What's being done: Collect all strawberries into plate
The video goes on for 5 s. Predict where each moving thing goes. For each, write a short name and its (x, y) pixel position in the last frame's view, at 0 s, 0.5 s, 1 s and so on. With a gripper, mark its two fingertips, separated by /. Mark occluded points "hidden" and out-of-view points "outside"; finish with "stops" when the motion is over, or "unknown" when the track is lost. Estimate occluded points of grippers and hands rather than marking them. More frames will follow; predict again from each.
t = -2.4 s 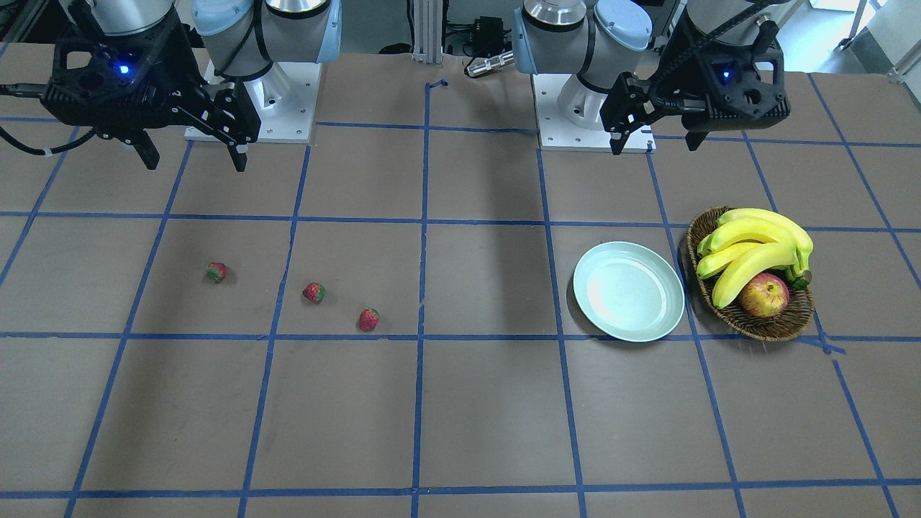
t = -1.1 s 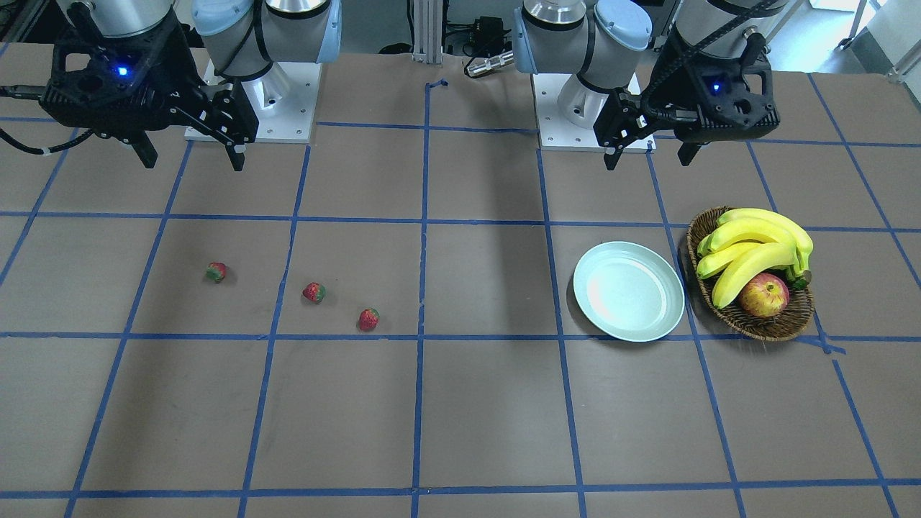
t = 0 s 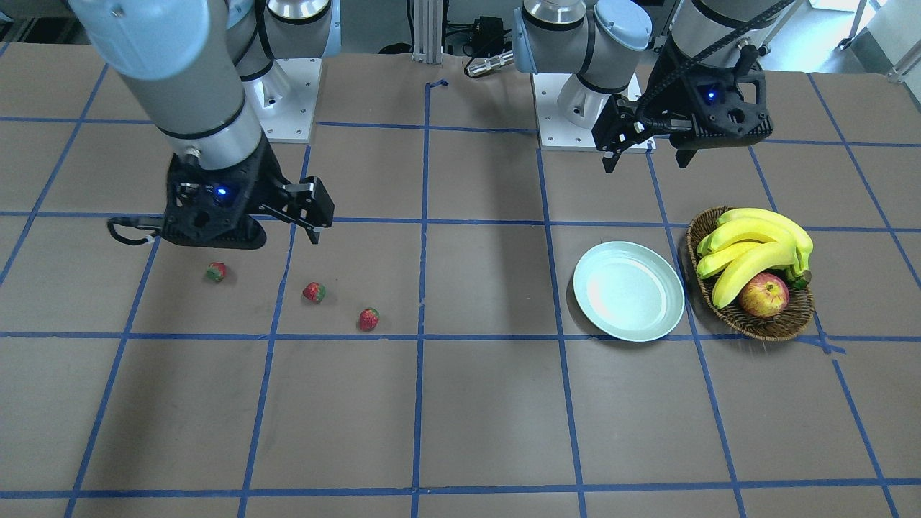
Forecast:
red strawberry: (368, 319) (368, 319) (368, 319) (368, 319) (387, 313) (416, 303) (436, 294) (453, 284) (469, 274) stops
robot's right gripper: (303, 227)/(230, 222) (359, 263)/(301, 253) (374, 296)/(324, 286) (380, 298)/(337, 289) (370, 293)/(351, 290) (404, 285)/(386, 283) (472, 249)/(455, 249) (479, 245)/(452, 243) (438, 258)/(387, 253) (343, 270)/(288, 266) (317, 266)/(266, 266)

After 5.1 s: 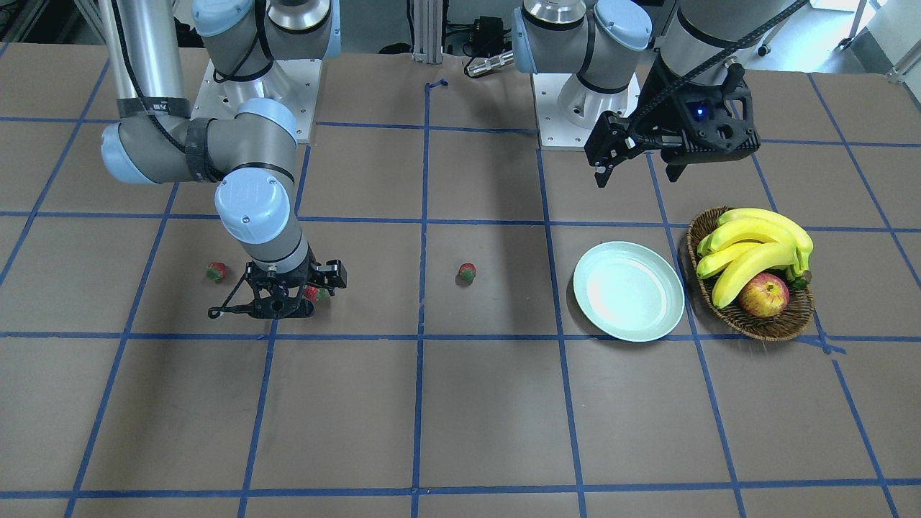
red strawberry: (314, 292) (338, 296) (363, 300) (418, 295) (471, 287) stops
robot's right gripper: (321, 266)/(272, 266) (315, 267)/(290, 267) (332, 280)/(310, 279) (426, 272)/(405, 269) (477, 265)/(458, 260) (482, 268)/(449, 261) (420, 286)/(370, 278) (314, 277)/(261, 271) (251, 257)/(199, 251) (233, 250)/(186, 245) (219, 248)/(198, 246)

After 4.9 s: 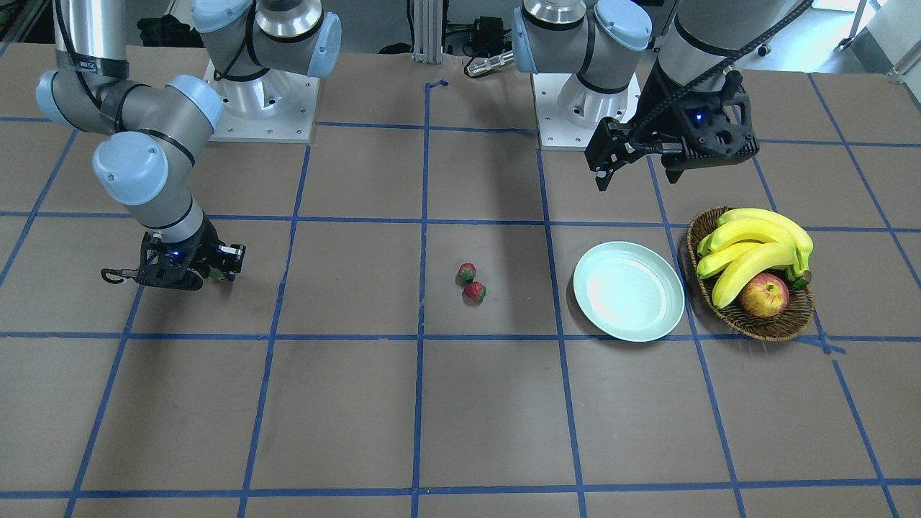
red strawberry: (216, 272) (262, 277) (308, 281) (371, 284) (452, 285) hidden hidden hidden (571, 309) stops
robot's left gripper: (658, 170)/(597, 178) (657, 171)/(596, 179) (657, 172)/(596, 181) (656, 172)/(596, 181) (656, 172)/(595, 180) (658, 173)/(598, 182) (653, 175)/(594, 184) (662, 176)/(604, 187) (665, 180)/(607, 190) (646, 214)/(589, 213) (624, 249)/(574, 226)
robot's right gripper: (224, 249)/(192, 245) (215, 250)/(198, 248) (268, 261)/(250, 259) (383, 264)/(366, 261) (460, 263)/(444, 261) (493, 262)/(477, 260) (488, 263)/(461, 259) (473, 255)/(430, 249) (399, 247)/(345, 239) (322, 213)/(255, 203) (288, 163)/(207, 149)

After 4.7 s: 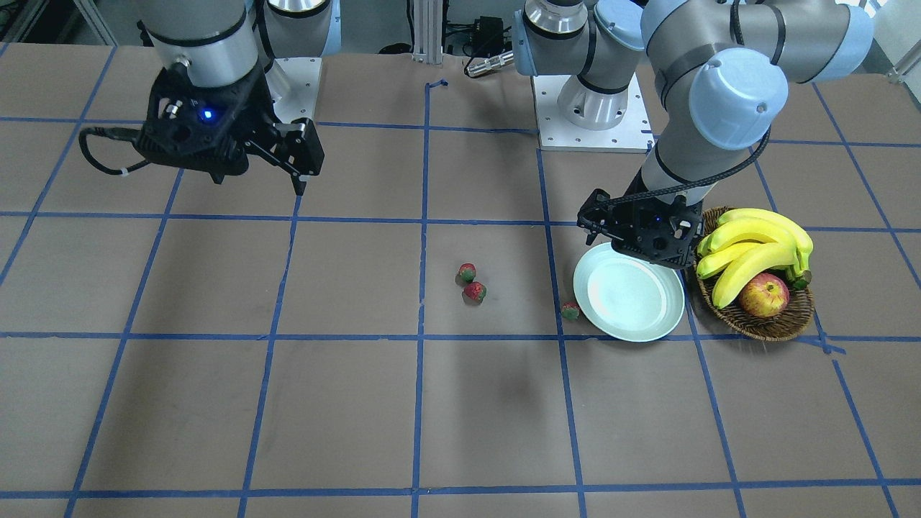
robot's left gripper: (638, 236)/(583, 222) (607, 257)/(562, 227) (584, 283)/(551, 244) (567, 295)/(543, 253) (558, 303)/(539, 260) (565, 306)/(550, 261) (568, 306)/(554, 262) (565, 300)/(554, 268) (556, 294)/(551, 278) (557, 304)/(552, 287) (627, 296)/(618, 279)
robot's right gripper: (300, 187)/(225, 174) (285, 158)/(204, 144) (251, 167)/(169, 154) stops

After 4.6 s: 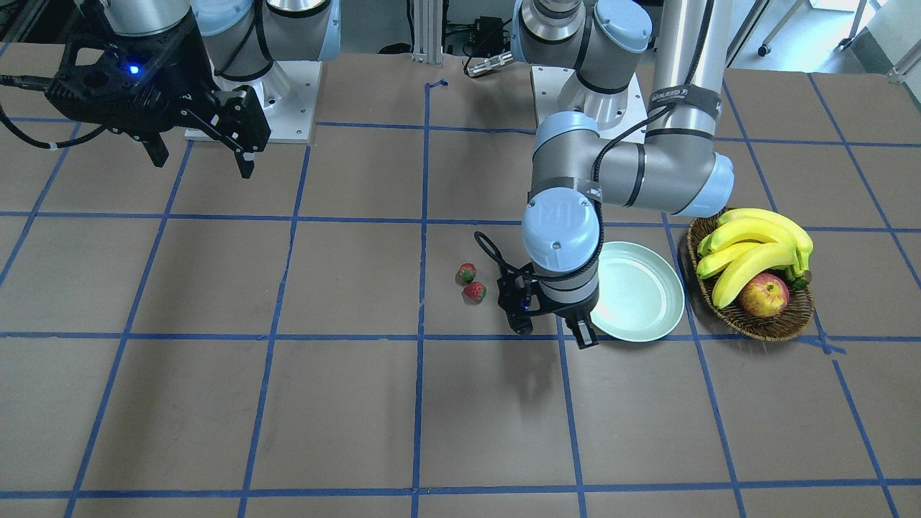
robot's left gripper: (566, 305)/(560, 288) (637, 293)/(628, 277) (650, 275)/(638, 261) (642, 271)/(630, 259) (652, 281)/(623, 255) (653, 287)/(606, 263) (596, 279)/(544, 273) (539, 285)/(489, 286) (495, 271)/(449, 281) (491, 258)/(449, 269) (478, 265)/(457, 269)

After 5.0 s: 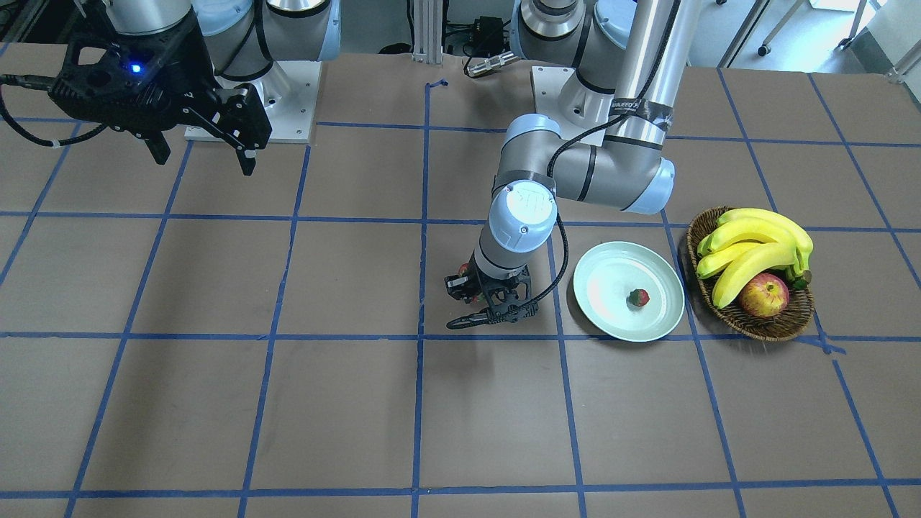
red strawberry: hidden hidden (530, 319) hidden hidden (616, 273) stops
robot's left gripper: (477, 265)/(458, 269) (484, 281)/(466, 285) (556, 295)/(538, 297) (607, 282)/(589, 279) (615, 264)/(598, 261) (630, 268)/(596, 262) (583, 259)/(534, 262) (517, 239)/(467, 240) (498, 240)/(450, 238) stops

